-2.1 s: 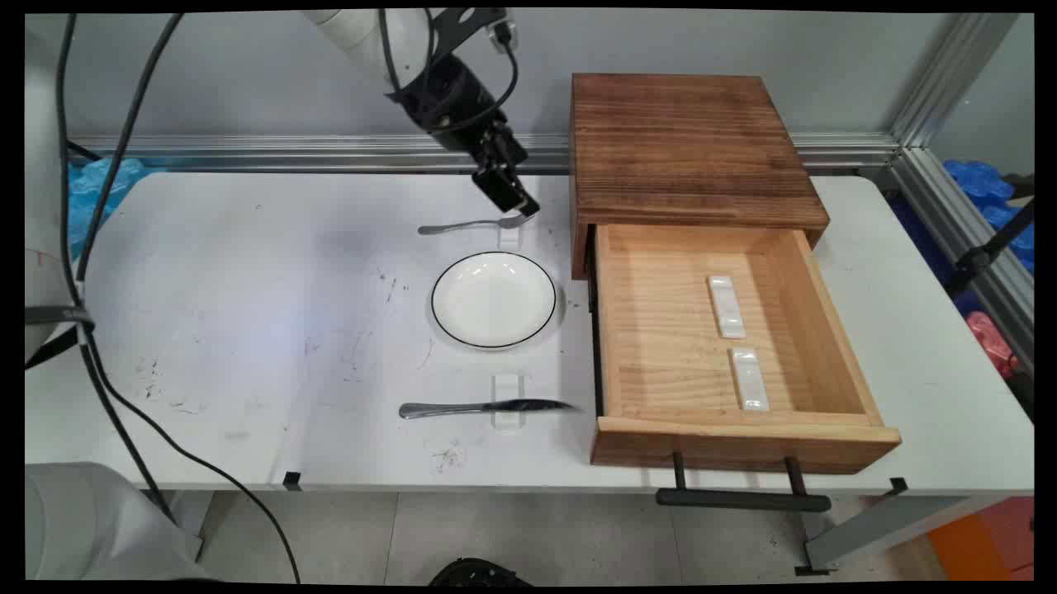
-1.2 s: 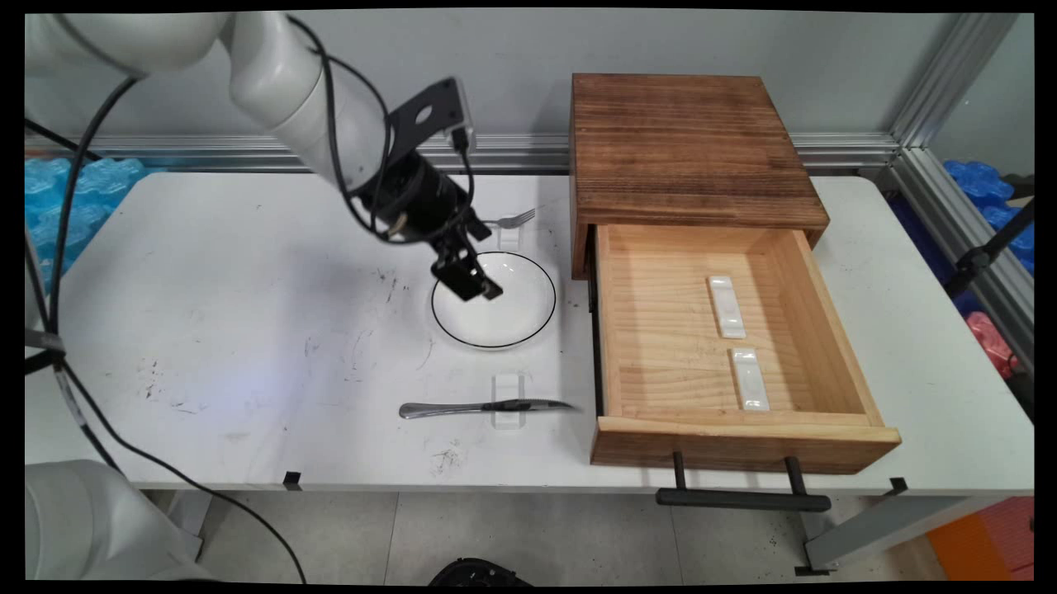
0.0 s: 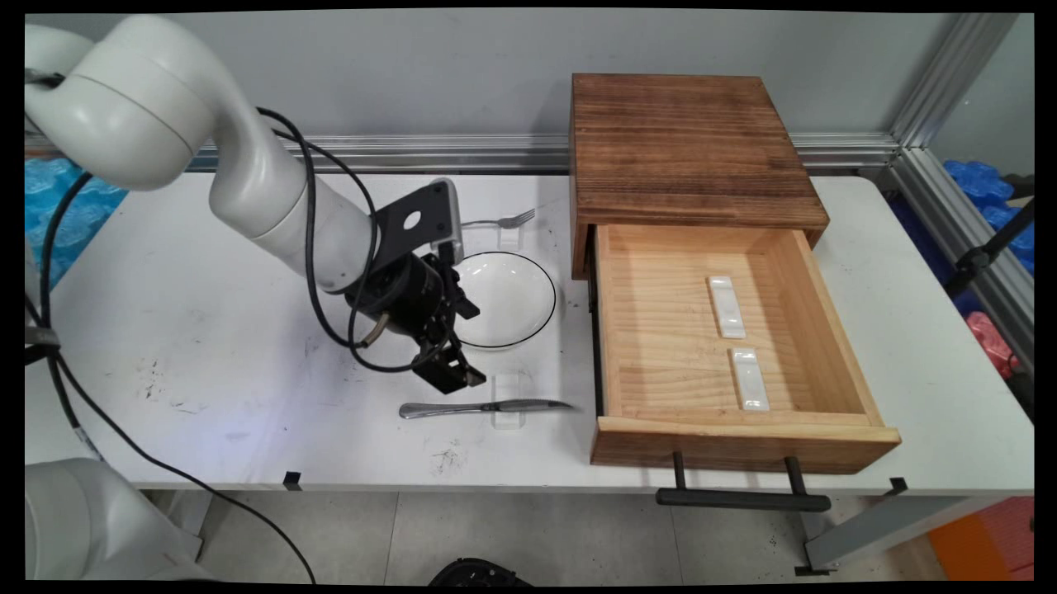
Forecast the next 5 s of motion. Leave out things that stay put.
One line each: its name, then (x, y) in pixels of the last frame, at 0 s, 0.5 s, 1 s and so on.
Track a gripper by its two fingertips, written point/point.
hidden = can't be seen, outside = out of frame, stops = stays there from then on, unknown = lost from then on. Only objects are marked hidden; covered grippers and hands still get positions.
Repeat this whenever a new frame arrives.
silver table knife: (489, 408) (489, 408) (489, 408) (489, 408) (489, 408) (489, 408) (489, 408) (489, 405) (490, 401) (489, 391) (486, 378)
black robot gripper: (481, 380)/(476, 312) (474, 400)/(469, 332) (472, 411)/(466, 345) (468, 422)/(463, 356) (467, 426)/(465, 359) (467, 430)/(467, 362) (472, 431)/(471, 365) (477, 422)/(476, 377) (482, 408)/(481, 394) (483, 397)/(483, 387) (479, 384)/(479, 375)

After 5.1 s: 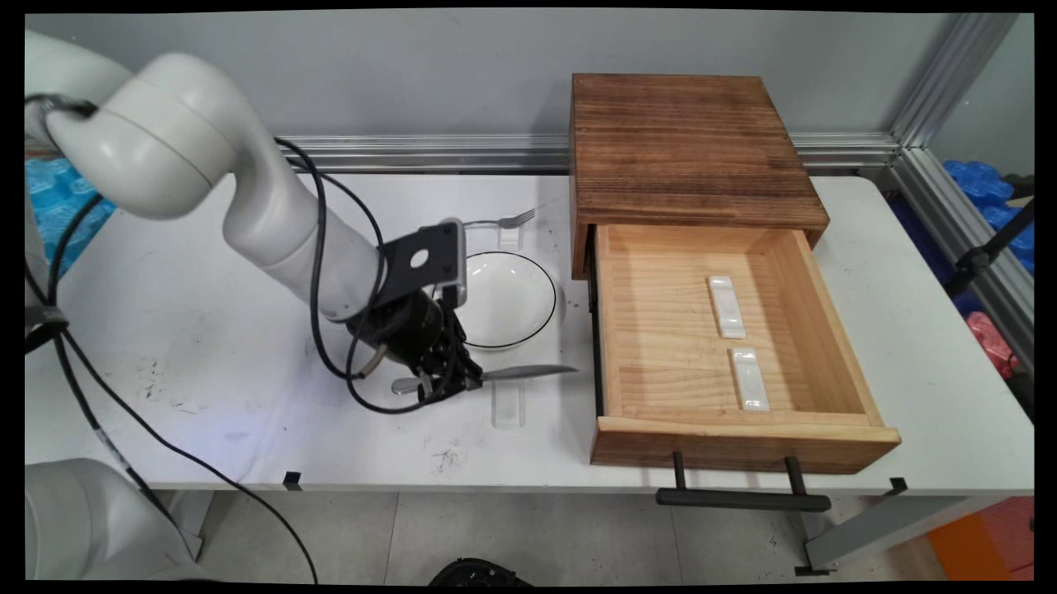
silver table knife: (486, 376) (495, 344) (533, 304) (607, 276) (657, 277) (697, 292) (724, 308) (735, 326) (738, 340) (737, 353) (733, 365)
black robot gripper: (479, 383)/(479, 373) (488, 351)/(488, 341) (524, 312)/(524, 302) (597, 285)/(595, 275) (646, 286)/(644, 275) (683, 301)/(681, 290) (709, 317)/(707, 306) (721, 334)/(720, 324) (723, 349)/(722, 339) (720, 363)/(718, 353) (715, 375)/(714, 365)

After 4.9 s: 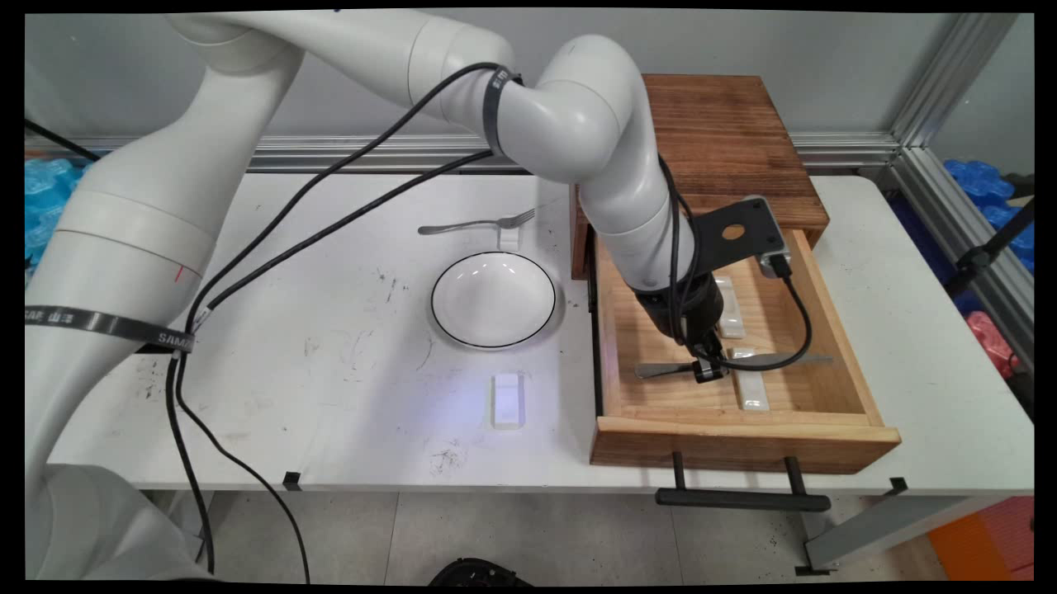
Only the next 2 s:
silver table knife: (735, 363) (728, 371) (728, 375) (722, 379) (718, 381)
black robot gripper: (717, 373)/(715, 363) (712, 380)/(710, 370) (715, 383)/(713, 373) (720, 392)/(715, 364) (723, 398)/(715, 358)

